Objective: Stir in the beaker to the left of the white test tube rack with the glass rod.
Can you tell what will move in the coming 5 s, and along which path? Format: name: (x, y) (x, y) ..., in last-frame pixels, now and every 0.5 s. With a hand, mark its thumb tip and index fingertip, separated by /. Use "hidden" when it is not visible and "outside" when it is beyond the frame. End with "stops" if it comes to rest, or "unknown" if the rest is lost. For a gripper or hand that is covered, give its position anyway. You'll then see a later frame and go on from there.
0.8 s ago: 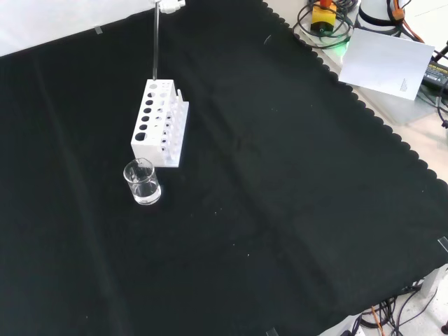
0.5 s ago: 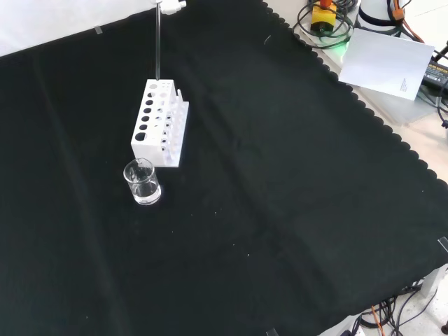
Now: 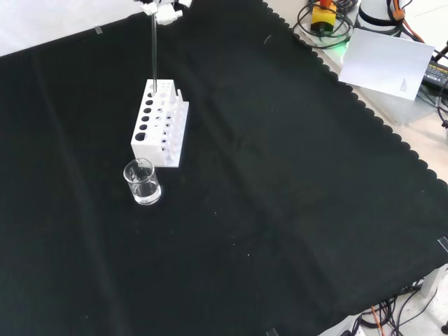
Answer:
glass stirring rod: (154, 50) (148, 70) (143, 86) (137, 105) (132, 121) (129, 133) (128, 144) (129, 147) (139, 149) (140, 151) (131, 152)
five-fingered robot hand: (159, 15)/(151, 10) (153, 32)/(145, 29) (147, 48)/(139, 45) (140, 66)/(132, 64) (134, 81)/(125, 80) (130, 94)/(121, 94) (127, 108)/(117, 109) (127, 112)/(118, 113) (138, 114)/(129, 116) (139, 117)/(130, 118) (129, 117)/(120, 119)

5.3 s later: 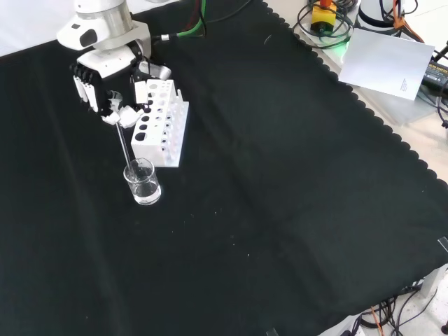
glass stirring rod: (125, 152) (135, 151) (137, 165) (136, 158) (135, 150) (132, 152) (130, 157) (129, 161) (132, 164) (136, 166) (139, 167)
five-fingered robot hand: (122, 118)/(114, 119) (134, 116)/(126, 118) (137, 132)/(128, 134) (136, 123)/(127, 125) (134, 114)/(126, 117) (132, 117)/(123, 119) (129, 123)/(120, 125) (128, 128)/(119, 130) (132, 130)/(123, 133) (136, 133)/(127, 135) (139, 134)/(130, 137)

